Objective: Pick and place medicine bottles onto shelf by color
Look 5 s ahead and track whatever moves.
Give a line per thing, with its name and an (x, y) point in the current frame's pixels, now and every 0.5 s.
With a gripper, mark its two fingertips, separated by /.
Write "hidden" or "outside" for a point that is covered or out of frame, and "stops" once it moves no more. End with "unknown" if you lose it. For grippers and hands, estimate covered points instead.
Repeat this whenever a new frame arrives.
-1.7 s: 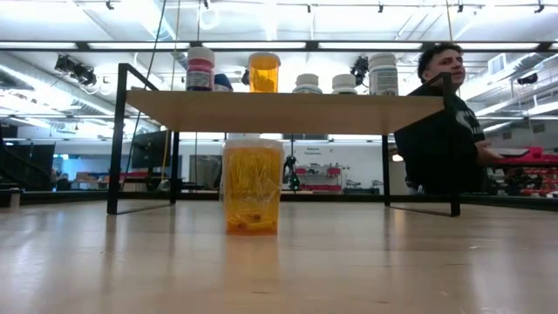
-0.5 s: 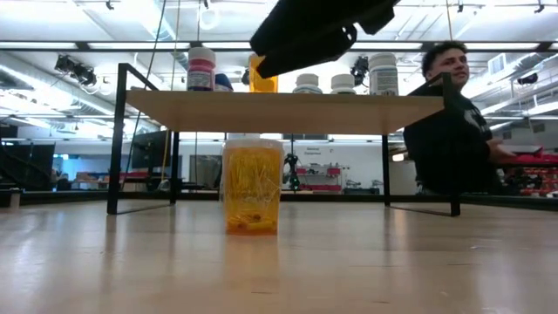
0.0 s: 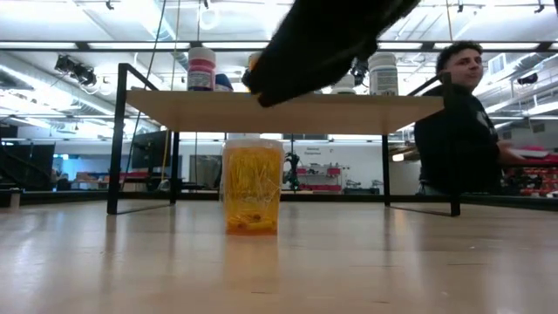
robot's right gripper: (252, 86)/(263, 102) (232, 95)/(250, 114) (234, 94)/(252, 114) (251, 93)/(264, 109) (260, 123)/(275, 131) (250, 130)/(265, 143) (234, 174)/(253, 173) (232, 165)/(251, 166) (238, 171)/(256, 173) (243, 166)/(259, 168) (250, 172)/(264, 173)

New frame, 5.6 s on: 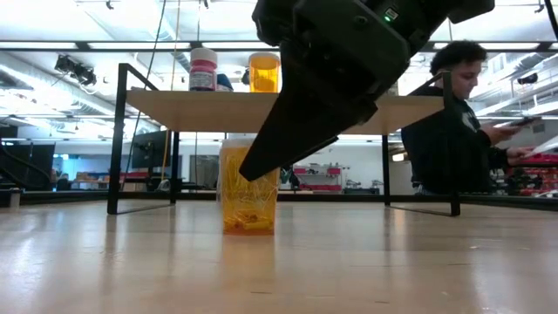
orange pill bottle with white cap: (249, 187) (249, 187) (250, 183) (273, 130) (318, 36) (327, 64) (327, 78) (323, 72) (320, 68) (320, 68) (318, 72)
robot's right gripper: (249, 172)/(263, 173) (233, 158)/(251, 162) (243, 165)/(254, 166) (246, 105)/(259, 121) outside/(324, 20) (319, 57)/(330, 65) (319, 70)/(330, 78) (319, 53)/(331, 68) (346, 11)/(354, 21) (328, 17)/(333, 41) (308, 40)/(317, 63)

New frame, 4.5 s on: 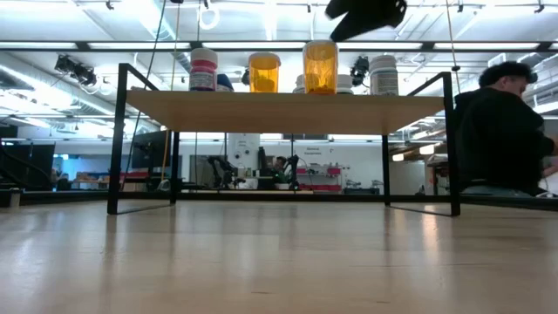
robot's left gripper: outside outside outside outside outside outside (129, 22)/(129, 22) stops
robot's right gripper: (328, 17)/(333, 41) (308, 40)/(317, 63) (298, 15)/(304, 42) outside outside/(438, 2) (459, 21)/(455, 25) (458, 49)/(454, 53) (456, 65)/(451, 68) (448, 68)/(444, 71) (451, 9)/(447, 14) outside

